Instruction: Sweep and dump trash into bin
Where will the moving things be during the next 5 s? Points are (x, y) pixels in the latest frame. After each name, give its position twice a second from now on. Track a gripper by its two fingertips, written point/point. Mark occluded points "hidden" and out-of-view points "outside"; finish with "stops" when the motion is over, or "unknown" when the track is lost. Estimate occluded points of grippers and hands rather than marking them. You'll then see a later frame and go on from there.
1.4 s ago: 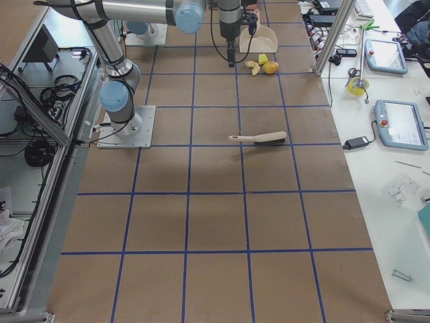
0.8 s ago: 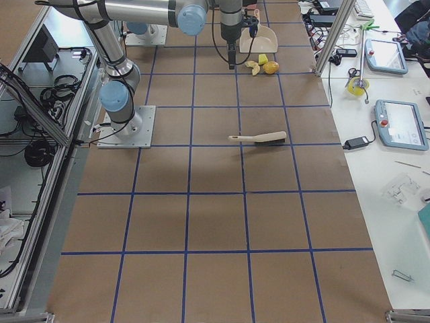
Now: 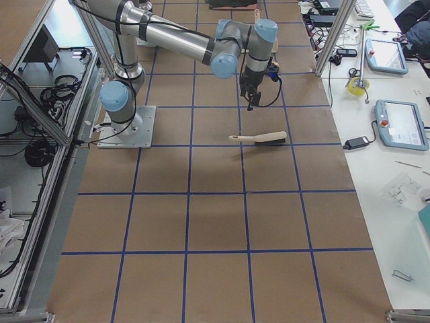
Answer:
beige hand brush with black bristles: (259, 139) (259, 139) (259, 139) (259, 139) (259, 136) (261, 118) (263, 96) (260, 81) (254, 76) (249, 72) (249, 70)
robot's left gripper: outside outside/(238, 2) (258, 5)/(244, 7) (260, 10)/(246, 11) (263, 14)/(250, 14) (264, 17)/(251, 17) (263, 20)/(249, 20) (260, 22)/(251, 22) stops
robot's right gripper: (243, 97)/(249, 111) (242, 125)/(250, 140) (235, 130)/(242, 144) (234, 133)/(240, 145) (235, 139)/(237, 144) (239, 128)/(240, 132) (240, 94)/(241, 97) (238, 79)/(238, 81) (231, 71)/(232, 73) (228, 71)/(229, 73) (228, 71)/(228, 73)

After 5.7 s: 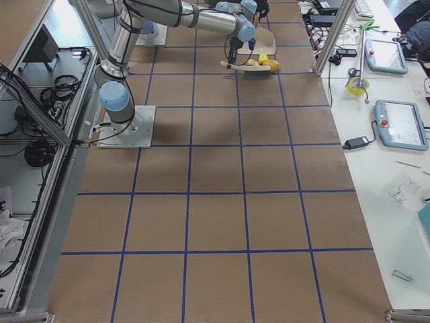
beige hand brush with black bristles: (248, 68) (246, 63) (243, 57) (240, 51) (238, 45) (245, 50) (254, 57) (259, 62) (263, 67) (264, 68) (259, 63)
yellow sponge piece: (263, 59) (266, 56) (265, 54) (265, 52) (266, 52) (267, 52) (267, 52) (267, 52) (267, 52) (266, 51) (265, 48)
round orange bread roll: (271, 66) (273, 64) (272, 63) (272, 63) (272, 63) (272, 63) (272, 63) (272, 63) (272, 62) (270, 60) (265, 55)
curved pale croissant piece: (252, 65) (253, 59) (253, 54) (254, 48) (252, 44) (251, 43) (251, 42) (251, 42) (250, 42) (249, 42) hidden
robot's right gripper: (228, 67)/(228, 69) (227, 61)/(227, 63) (224, 55)/(224, 58) (221, 49)/(221, 51) (219, 43)/(219, 45) (220, 40)/(219, 43) (232, 54)/(233, 57) (246, 72)/(248, 73) (250, 74)/(252, 76) (245, 71)/(247, 72) (240, 66)/(242, 67)

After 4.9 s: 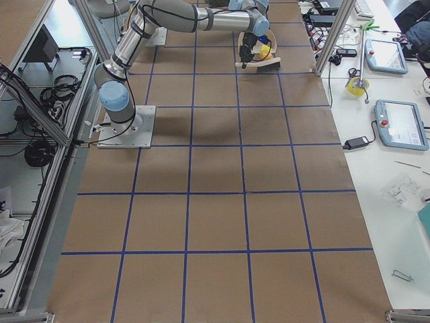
beige hand brush with black bristles: (260, 65) (257, 58) (253, 52) (250, 45) (253, 56) (255, 68) (257, 95) (258, 124) (260, 132) stops
beige dustpan: (257, 38) (257, 38) (257, 38) (257, 38) (258, 37) (258, 37) (259, 29) (258, 15) hidden hidden hidden
yellow sponge piece: (265, 49) (265, 45) (264, 42) (263, 38) hidden hidden hidden (265, 13) hidden hidden hidden
round orange bread roll: (266, 57) (263, 51) (260, 46) (257, 40) hidden hidden hidden (258, 16) hidden hidden hidden
curved pale croissant piece: hidden hidden hidden (247, 40) hidden hidden hidden (247, 15) hidden hidden hidden
robot's left gripper: (257, 23)/(252, 23) (256, 23)/(252, 23) (256, 23)/(252, 23) (256, 24)/(252, 23) (256, 24)/(252, 24) (257, 23)/(252, 23) (257, 20)/(252, 20) (255, 6)/(251, 6) outside outside outside
robot's right gripper: (241, 67)/(243, 69) (237, 61)/(239, 63) (234, 55)/(235, 58) (231, 46)/(231, 49) (232, 46)/(233, 49) (236, 58)/(236, 62) (234, 93)/(234, 97) (234, 124)/(234, 128) (238, 131)/(239, 136) stops

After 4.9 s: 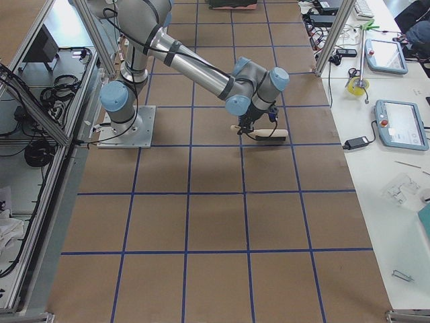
robot's right gripper: (238, 130)/(238, 134) (235, 128)/(235, 133) (235, 129)/(235, 133) (234, 130)/(235, 135) (234, 132)/(234, 136) (233, 133)/(234, 137) (233, 133)/(234, 138) (233, 131)/(234, 140) (236, 127)/(238, 138) (236, 102)/(238, 115) (232, 61)/(233, 75)

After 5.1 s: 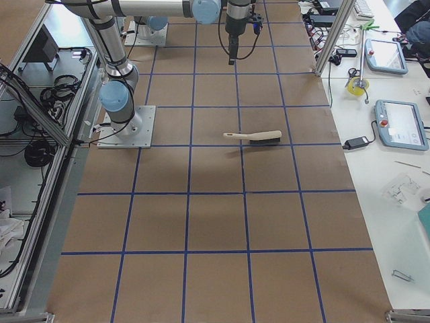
beige dustpan: hidden hidden hidden hidden hidden hidden hidden hidden hidden (255, 2) (261, 10)
robot's right gripper: (231, 52)/(231, 65) (227, 36)/(227, 50) stops

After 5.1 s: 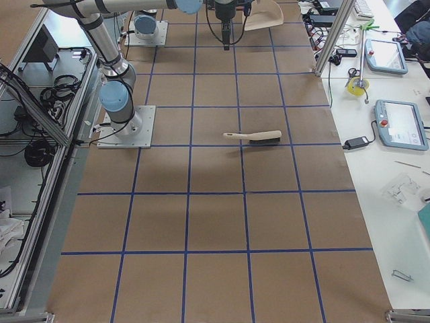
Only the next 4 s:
beige dustpan: (263, 13) (260, 22) (257, 31) (256, 33) (255, 36) stops
robot's left gripper: outside (256, 9)/(251, 10) (257, 17)/(252, 17) (257, 20)/(252, 20) (257, 21)/(253, 20) (258, 22)/(252, 21) (263, 18)/(253, 17) (260, 1)/(250, 2) outside

